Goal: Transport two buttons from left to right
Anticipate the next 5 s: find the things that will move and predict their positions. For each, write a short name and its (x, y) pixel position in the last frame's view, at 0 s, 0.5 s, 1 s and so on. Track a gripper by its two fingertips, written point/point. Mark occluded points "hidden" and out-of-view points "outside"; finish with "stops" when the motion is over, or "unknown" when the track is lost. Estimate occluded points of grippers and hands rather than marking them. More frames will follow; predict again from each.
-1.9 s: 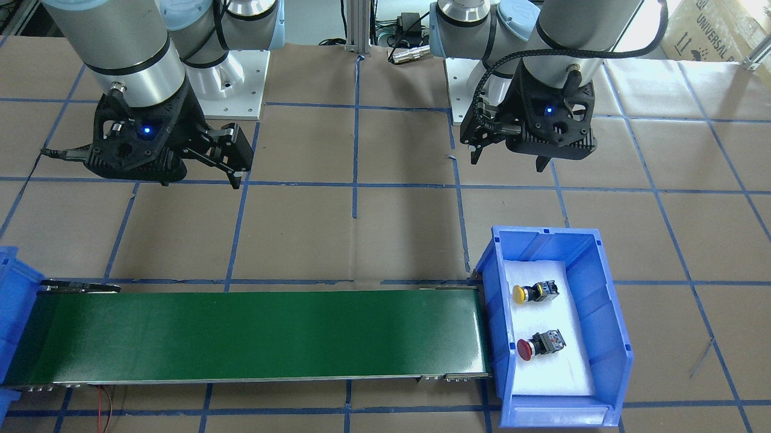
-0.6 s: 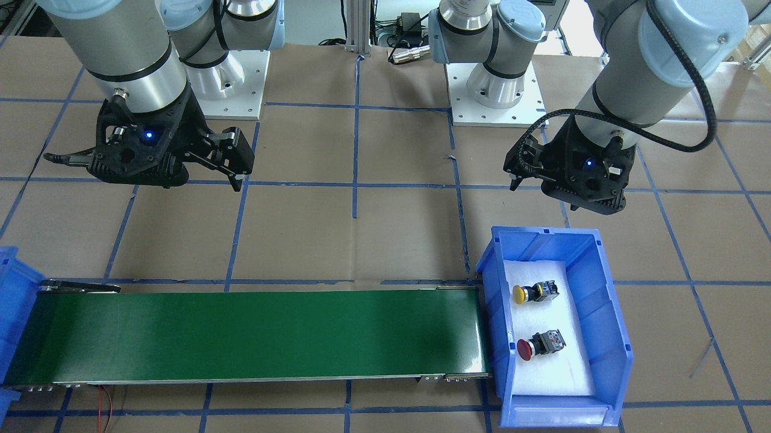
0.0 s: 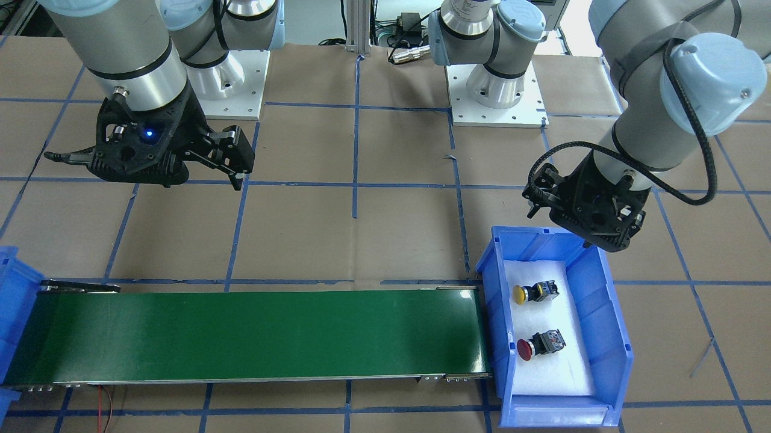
yellow push button: (535, 291) (535, 291) (535, 291) (535, 291) (535, 291) (535, 291) (544, 293) (556, 295) (552, 299) (506, 308) (460, 316)
robot's left gripper: (581, 240)/(531, 214) (590, 270)/(546, 233) (592, 296)/(561, 252) (567, 308)/(549, 263) (552, 320)/(538, 276) (541, 308)/(529, 267) (537, 301)/(529, 273) (554, 302)/(546, 286) (566, 295)/(549, 284) (492, 297)/(474, 292) (440, 318)/(422, 315)

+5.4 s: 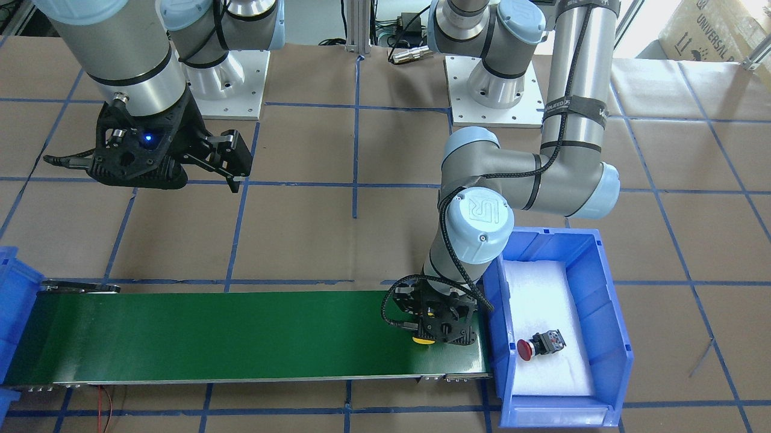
yellow push button: (425, 322) (418, 322) (410, 321) (401, 321) (394, 322) (387, 322) (380, 322) (372, 322) (365, 322) (357, 322) (350, 323)
red push button: (541, 344) (541, 344) (541, 344) (541, 344) (541, 344) (541, 344) (541, 344) (557, 345) (531, 337) (495, 327) (473, 328)
robot's left gripper: (433, 318)/(415, 316) (448, 317)/(405, 311) (529, 305)/(474, 292) (588, 330)/(537, 297) (581, 353)/(548, 310) (567, 361)/(541, 318) (561, 359)/(545, 331) (574, 352)/(558, 333) (576, 329)/(553, 315) (519, 316)/(494, 308) (472, 311)/(449, 311)

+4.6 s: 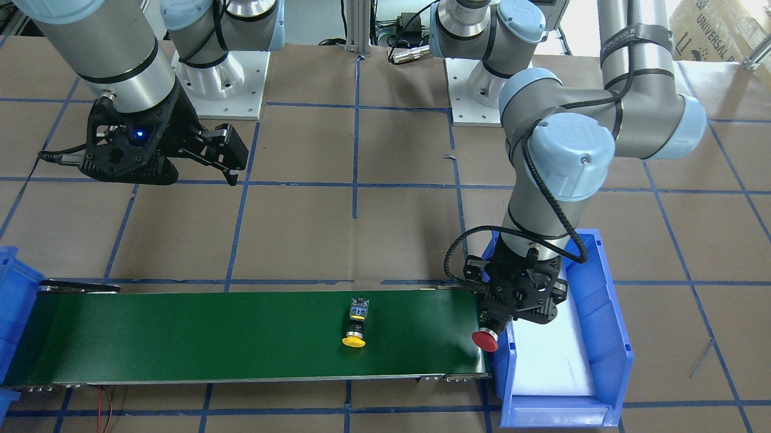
yellow push button: (357, 322) (349, 323) (341, 324) (333, 324) (325, 324) (319, 324) (312, 324) (305, 324) (298, 324) (290, 324) (283, 325)
red push button: (492, 326) (470, 328) (450, 331) (441, 332) (434, 332) (427, 332) (420, 332) (413, 333) (406, 333) (399, 333) (391, 333)
robot's left gripper: (513, 315)/(488, 307) (470, 312)/(446, 311) (460, 313)/(438, 315) (457, 308)/(427, 311) (487, 238)/(433, 242) (510, 182)/(455, 185) (529, 180)/(474, 185) (528, 175)/(472, 179) (530, 151)/(475, 154) (535, 152)/(480, 155) (546, 161)/(491, 166)

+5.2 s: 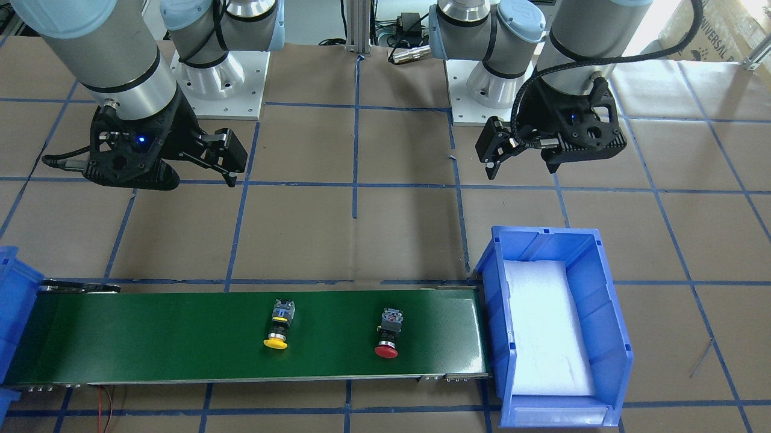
yellow push button: (279, 325) (273, 325) (266, 325) (258, 325) (251, 325) (244, 325) (236, 325) (229, 326) (222, 326) (215, 327) (209, 327)
red push button: (388, 333) (381, 333) (374, 333) (366, 333) (360, 334) (353, 334) (346, 334) (339, 334) (332, 334) (325, 334) (318, 334)
robot's right gripper: (232, 182)/(171, 178) (230, 183)/(169, 179) (230, 183)/(169, 178) (230, 183)/(168, 179) (230, 183)/(168, 179) (229, 183)/(168, 180) (222, 202)/(161, 197) (203, 300)/(147, 294) (252, 320)/(200, 319) (236, 321)/(187, 319) (231, 321)/(196, 320)

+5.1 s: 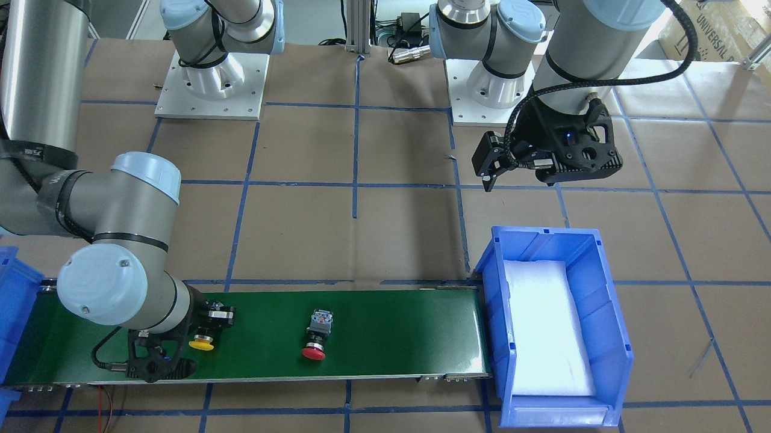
yellow push button: (207, 327) (135, 321) (67, 315) hidden hidden hidden hidden hidden hidden hidden hidden
red push button: (317, 334) (310, 334) (303, 335) (296, 336) (290, 336) (283, 336) (276, 336) (270, 336) (263, 336) (256, 336) (249, 336)
robot's right gripper: (228, 323)/(198, 322) (195, 327)/(175, 328) (77, 308)/(53, 310) outside outside outside outside outside (1, 312)/outside (136, 293)/(72, 307) (243, 302)/(185, 312)

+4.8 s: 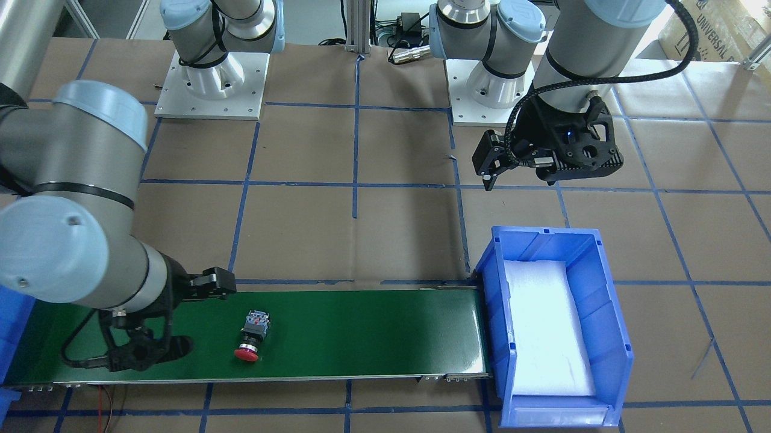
red push button: (252, 336) (245, 336) (238, 337) (190, 342) (102, 351) (18, 360) hidden hidden hidden hidden hidden
robot's right gripper: (218, 293)/(158, 304) (266, 314)/(212, 318) (263, 324)/(214, 325) (248, 327)/(223, 328) (198, 339)/(172, 341) (46, 339)/(14, 341) outside outside outside outside outside

